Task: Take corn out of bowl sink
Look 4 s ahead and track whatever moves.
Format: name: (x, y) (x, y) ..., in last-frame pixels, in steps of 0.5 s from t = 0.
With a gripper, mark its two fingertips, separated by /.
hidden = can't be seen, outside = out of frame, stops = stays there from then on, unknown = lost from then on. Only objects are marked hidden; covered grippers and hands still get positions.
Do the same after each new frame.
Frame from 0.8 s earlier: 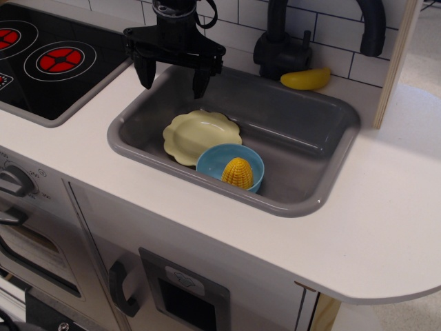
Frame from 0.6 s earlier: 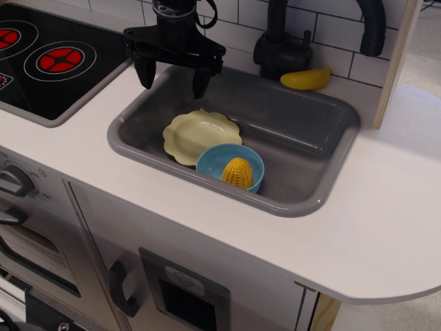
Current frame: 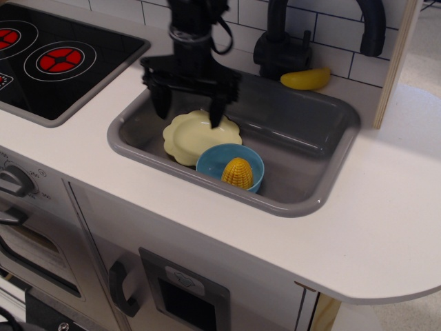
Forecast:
yellow toy corn: (237, 175) (237, 175) (236, 176) (235, 172) (234, 154) (263, 132) (282, 143) (289, 154) (291, 158)
black robot gripper: (163, 118)/(214, 128) (196, 148)/(246, 159) (209, 163)/(249, 172) (220, 171)/(251, 178) (217, 152)/(249, 157) (247, 129)/(280, 134) (267, 140)/(299, 144) (270, 153)/(311, 158) (263, 141)/(316, 147)

